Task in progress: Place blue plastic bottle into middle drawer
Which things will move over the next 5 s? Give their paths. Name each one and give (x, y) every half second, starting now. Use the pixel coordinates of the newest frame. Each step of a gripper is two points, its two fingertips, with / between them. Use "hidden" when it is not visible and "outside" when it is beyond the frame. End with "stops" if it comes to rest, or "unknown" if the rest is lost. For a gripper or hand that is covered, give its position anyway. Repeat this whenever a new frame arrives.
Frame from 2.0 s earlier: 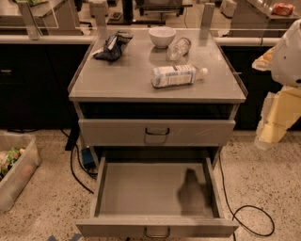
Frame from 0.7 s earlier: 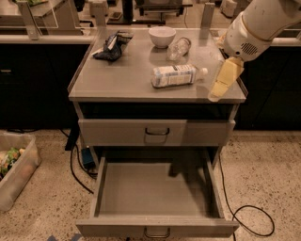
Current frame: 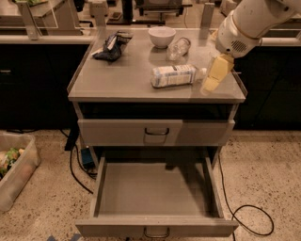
robot gripper with yellow fingers: (205, 92)/(211, 38) (197, 88)/(202, 37) (190, 87)/(194, 38) (183, 89)/(188, 42) (177, 90)/(181, 45) (177, 91)/(181, 49) (177, 91)/(182, 53) (176, 88)/(179, 60) (175, 85)/(177, 65) (174, 84)/(176, 67) (172, 83)/(175, 66)

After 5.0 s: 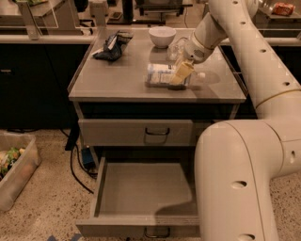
plastic bottle with blue and white label: (174, 75) (173, 67) (178, 56) (186, 57) (187, 58) (190, 60) (196, 59) (190, 88) (178, 153) (177, 154) (175, 161)
robot gripper with yellow fingers: (172, 83)/(175, 66) (174, 76)/(174, 56) (182, 67)/(179, 44) (193, 70)/(188, 45) (195, 72)/(190, 46) (198, 75)/(194, 48) (206, 77)/(201, 46) (195, 106)/(193, 75) (180, 167)/(179, 141) (179, 168)/(177, 143) (178, 175)/(177, 150)

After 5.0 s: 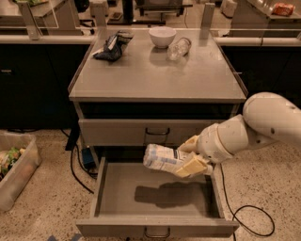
plastic bottle with blue and white label: (175, 161) (172, 168) (172, 169) (173, 177) (173, 181) (171, 185) (169, 193) stops
robot gripper with yellow fingers: (178, 175)/(177, 150) (172, 180)/(173, 161) (172, 180)/(173, 161) (172, 187)/(174, 169) (171, 191)/(174, 174) (169, 194)/(173, 178) (166, 201)/(172, 187) (167, 202)/(172, 188) (167, 203)/(172, 189) (168, 202)/(172, 188) (165, 206)/(173, 185)

